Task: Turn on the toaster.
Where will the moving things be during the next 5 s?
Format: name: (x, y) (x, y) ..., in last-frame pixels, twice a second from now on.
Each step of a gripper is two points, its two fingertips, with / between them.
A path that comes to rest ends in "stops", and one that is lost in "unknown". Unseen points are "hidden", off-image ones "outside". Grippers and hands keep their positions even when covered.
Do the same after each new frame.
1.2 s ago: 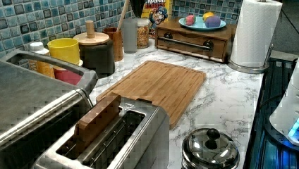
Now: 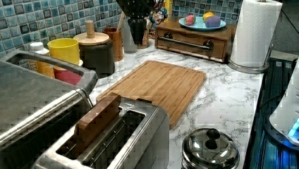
brown wooden toast slice: (97, 127) (97, 127) (97, 127) (97, 127) (97, 127) (97, 127) (97, 129) (97, 133) (97, 137) (96, 141) (95, 144)
black robot gripper: (137, 44)/(140, 43) (138, 52)/(139, 50) (138, 60)/(140, 58) (142, 74)/(144, 72) (149, 89)/(151, 86) (155, 95)/(156, 93) (149, 100)/(150, 98) (148, 107)/(150, 105) (147, 114)/(149, 112) (144, 120)/(146, 117) (142, 122)/(143, 120)

